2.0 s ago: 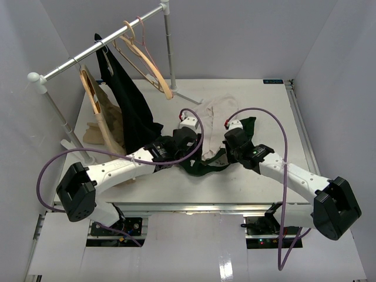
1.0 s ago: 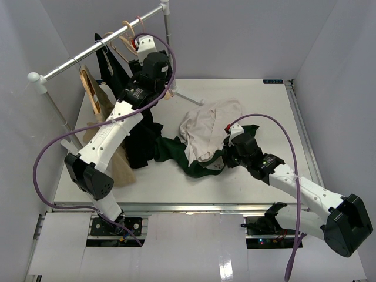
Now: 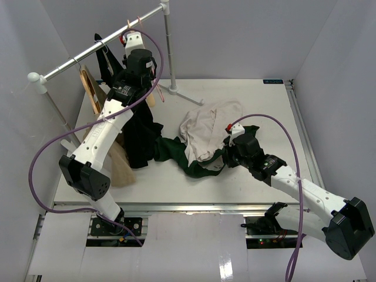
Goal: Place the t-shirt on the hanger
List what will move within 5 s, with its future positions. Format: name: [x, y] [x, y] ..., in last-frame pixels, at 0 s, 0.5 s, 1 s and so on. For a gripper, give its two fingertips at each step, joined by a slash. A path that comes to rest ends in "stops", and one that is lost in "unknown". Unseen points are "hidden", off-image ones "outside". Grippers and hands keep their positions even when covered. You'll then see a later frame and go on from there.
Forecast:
wooden hanger: [136, 63] [136, 63] [136, 63] [135, 63] [133, 61] [129, 70] [132, 86] [141, 106] [171, 131] [177, 138] [173, 143]
robot's left gripper: [138, 69]/[144, 68] [138, 62]/[141, 62] [134, 63]/[142, 61] [138, 63]/[140, 63] [134, 59]/[137, 58] [129, 68]/[131, 68] [134, 84]/[137, 84] [141, 103]/[144, 103] [169, 129]/[171, 130] [171, 136]/[173, 138] [163, 145]/[165, 147]
robot's right gripper: [223, 156]/[223, 156] [223, 155]/[224, 155] [224, 155]/[224, 155] [224, 155]/[224, 155] [224, 155]/[224, 155] [224, 155]/[224, 155] [224, 154]/[224, 154] [224, 154]/[224, 154] [229, 151]/[229, 151] [226, 142]/[227, 142] [230, 137]/[230, 137]

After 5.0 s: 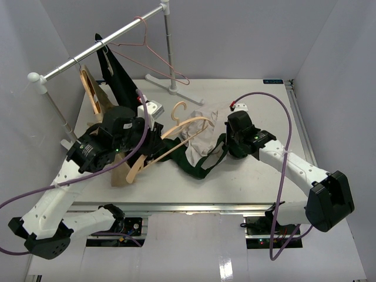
green and white t-shirt: [206, 140] [207, 140] [208, 140] [208, 139] [209, 139] [212, 139] [214, 142] [215, 143] [218, 147] stops
wooden hanger: [172, 143] [179, 152] [183, 150] [191, 148] [196, 145] [197, 146] [199, 143] [199, 145] [201, 148] [200, 148] [198, 146]
robot's left gripper: [164, 143]/[166, 144] [171, 156]/[172, 157] [175, 151]/[177, 152] [186, 150]/[187, 151] [192, 144]/[193, 146] [191, 146]/[193, 147] [201, 146]/[203, 148] [203, 146]/[204, 147] [201, 150]/[202, 152] [200, 153]/[201, 154] [196, 149]/[197, 150]
robot's right gripper: [229, 137]/[229, 137] [231, 136]/[231, 136] [230, 135]/[231, 135] [230, 130]/[230, 130] [230, 124]/[230, 124] [239, 121]/[239, 121] [231, 120]/[232, 120] [223, 124]/[223, 124] [218, 126]/[228, 123] [227, 120]/[243, 117] [233, 144]/[246, 142]

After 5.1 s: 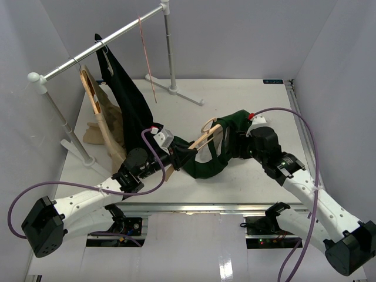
green and white t-shirt: [220, 145] [219, 142] [219, 141] [218, 139] [218, 137] [214, 141] [214, 142] [214, 142] [217, 141] [214, 145] [210, 149]
wooden hanger: [198, 145] [196, 144] [196, 143] [192, 146] [189, 151] [191, 151] [192, 150] [193, 149] [194, 146] [193, 148] [189, 155]
robot's left gripper: [196, 148]/[197, 150] [194, 147]/[195, 149] [194, 146]/[195, 148] [189, 149]/[190, 150] [187, 155]/[188, 157] [187, 156]/[189, 157] [189, 155]/[190, 156] [190, 154]/[191, 155] [193, 151]/[194, 152] [190, 155]/[192, 157] [186, 159]/[187, 161]
robot's right gripper: [230, 146]/[244, 144] [227, 147]/[237, 146] [228, 146]/[229, 146] [249, 129]/[249, 129] [266, 97]/[267, 97] [245, 103]/[260, 101] [217, 132]/[228, 127] [212, 133]/[218, 130] [208, 136]/[209, 135] [202, 144]/[209, 140] [211, 144]/[226, 128]

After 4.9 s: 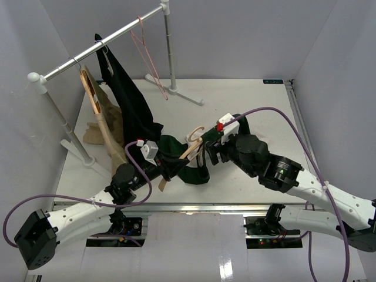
green and white t-shirt: [211, 148] [209, 153] [211, 160] [213, 163] [214, 163] [215, 162] [220, 160] [221, 160] [221, 160] [218, 157] [217, 152]
wooden hanger: [189, 153] [187, 161] [189, 165] [191, 167] [200, 154] [210, 139] [213, 131] [213, 132] [214, 133] [218, 132] [220, 133]
robot's left gripper: [188, 158]/[189, 159] [187, 165]/[187, 167] [186, 171]/[187, 173] [190, 171]/[190, 173] [190, 169]/[191, 171] [180, 130]/[188, 137] [189, 148]/[197, 151] [198, 154]/[206, 156] [202, 158]/[206, 159] [203, 155]/[203, 155] [184, 117]/[184, 117]
robot's right gripper: [205, 146]/[221, 134] [209, 157]/[216, 136] [210, 156]/[211, 142] [207, 161]/[206, 151] [207, 163]/[207, 158] [218, 143]/[220, 141] [224, 136]/[226, 133] [223, 136]/[225, 134] [222, 136]/[224, 134] [224, 137]/[226, 134] [231, 141]/[234, 138]

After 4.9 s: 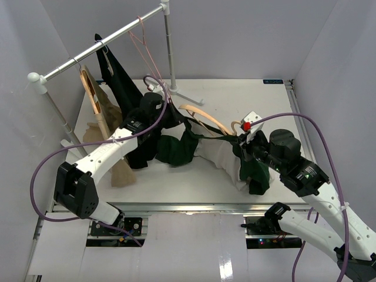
green and white t-shirt: [217, 152] [218, 151] [218, 150] [217, 148] [215, 146] [214, 145] [218, 150] [221, 155] [223, 159] [225, 162] [226, 164]
wooden hanger: [220, 133] [221, 134] [220, 135] [218, 134] [218, 130] [218, 128] [217, 135] [218, 141] [222, 146] [226, 150] [228, 152]
robot's left gripper: [184, 119]/[184, 119] [179, 111]/[179, 111] [176, 105]/[176, 105] [173, 101]/[173, 101] [182, 93]/[182, 93] [204, 109]/[204, 109] [175, 108]/[183, 115] [165, 126]/[170, 134] [176, 114]/[185, 135] [183, 118]/[186, 135] [182, 131]/[183, 147]
robot's right gripper: [231, 140]/[233, 138] [235, 143]/[238, 140] [233, 145]/[235, 143] [231, 145]/[234, 143] [226, 141]/[228, 139] [221, 134]/[223, 132] [219, 141]/[221, 139] [223, 148]/[225, 146] [228, 153]/[230, 151] [234, 157]/[236, 155] [234, 159]/[236, 156]

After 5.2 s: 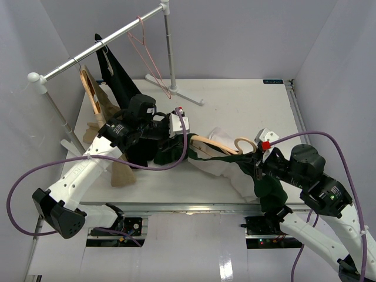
green and white t-shirt: [226, 164] [225, 166] [224, 167] [224, 167] [223, 166] [222, 166] [219, 164] [212, 158] [205, 149] [201, 146] [200, 146]
wooden hanger: [229, 153] [225, 153] [222, 153] [221, 152] [220, 150] [219, 147] [217, 144] [211, 131] [206, 122] [204, 118] [201, 117]
robot's left gripper: [183, 132]/[185, 145] [186, 140]/[186, 146] [191, 145]/[190, 154] [197, 146]/[195, 156] [200, 148]/[199, 152] [200, 149]/[200, 149] [200, 146]/[200, 149] [191, 135]/[192, 137] [184, 126]/[186, 129] [183, 125]/[185, 128] [180, 125]/[182, 128]
robot's right gripper: [235, 160]/[237, 157] [232, 161]/[233, 158] [225, 159]/[227, 157] [224, 156]/[225, 154] [225, 154]/[226, 151] [219, 150]/[220, 148] [223, 148]/[229, 141] [236, 143]/[245, 138] [241, 140]/[252, 136] [248, 132]/[249, 132] [251, 128]/[255, 128]

